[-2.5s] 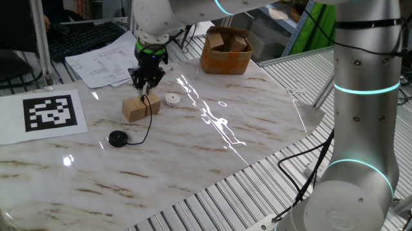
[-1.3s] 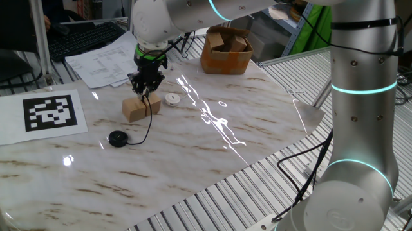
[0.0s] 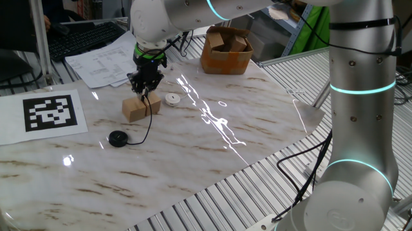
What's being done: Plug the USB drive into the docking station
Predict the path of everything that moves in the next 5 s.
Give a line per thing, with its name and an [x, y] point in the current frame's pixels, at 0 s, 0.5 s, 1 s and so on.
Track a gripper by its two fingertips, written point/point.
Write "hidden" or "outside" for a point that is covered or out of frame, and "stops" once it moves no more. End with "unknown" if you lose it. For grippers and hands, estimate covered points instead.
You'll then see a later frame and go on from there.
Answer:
black round device with USB cable: [129, 129] [129, 129] [129, 129] [129, 127] [129, 121] [136, 119] [143, 117] [147, 117] stops
gripper: [140, 98]/[145, 97] [142, 98]/[143, 97] [141, 96]/[142, 96] [140, 89]/[142, 88] [147, 80]/[149, 79] [157, 80]/[159, 80] [164, 83]/[166, 83] [168, 85]/[170, 85] [170, 87]/[171, 87] [173, 89]/[174, 89] [173, 88]/[175, 88]

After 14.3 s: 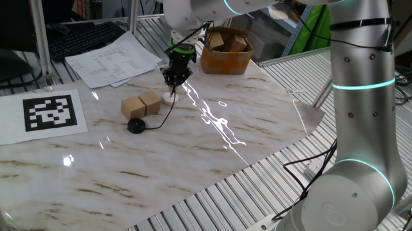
gripper: [172, 91]/[173, 91] [173, 91]/[174, 91] [172, 91]/[173, 91] [173, 91]/[174, 91] [172, 92]/[173, 92] [172, 93]/[173, 93] [171, 94]/[173, 94] [171, 95]/[173, 95] [168, 95]/[172, 94] [165, 89]/[179, 88] [169, 87]/[184, 86]

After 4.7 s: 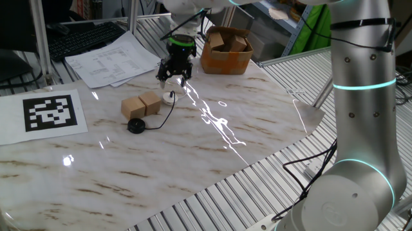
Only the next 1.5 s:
gripper: [164, 87]/[182, 85] [174, 90]/[186, 88] [184, 100]/[184, 99] [183, 100]/[183, 100]

